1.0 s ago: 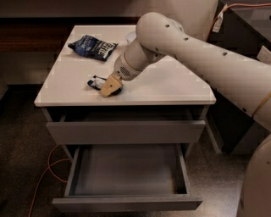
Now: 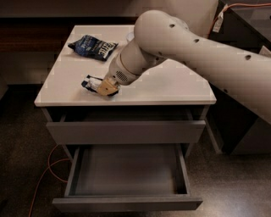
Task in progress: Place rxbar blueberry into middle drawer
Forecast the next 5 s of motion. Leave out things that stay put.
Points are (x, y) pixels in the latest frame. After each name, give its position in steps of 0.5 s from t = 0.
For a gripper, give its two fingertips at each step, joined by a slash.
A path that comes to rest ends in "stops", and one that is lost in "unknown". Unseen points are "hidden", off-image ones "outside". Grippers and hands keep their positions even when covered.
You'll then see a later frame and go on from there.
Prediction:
blue and white snack bar: (100, 86) (100, 94) (102, 108) (103, 128) (105, 142) (106, 143) (110, 150) (116, 160) (120, 163) (122, 164) (125, 164)
robot gripper: (100, 93)/(104, 85) (101, 102)/(104, 93) (102, 118)/(105, 108) (104, 137)/(107, 127) (105, 150)/(108, 141) (107, 151)/(109, 142) (111, 158)/(114, 149) (117, 167)/(120, 158) (121, 170)/(123, 162) (122, 171)/(125, 162) (124, 171)/(127, 162)

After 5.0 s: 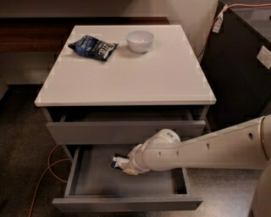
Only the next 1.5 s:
blue and white snack bar: (125, 164) (124, 167) (124, 168) (125, 173)
robot gripper: (124, 171)/(127, 162) (123, 173)/(127, 165) (122, 175)/(127, 166) (123, 177)/(127, 169)

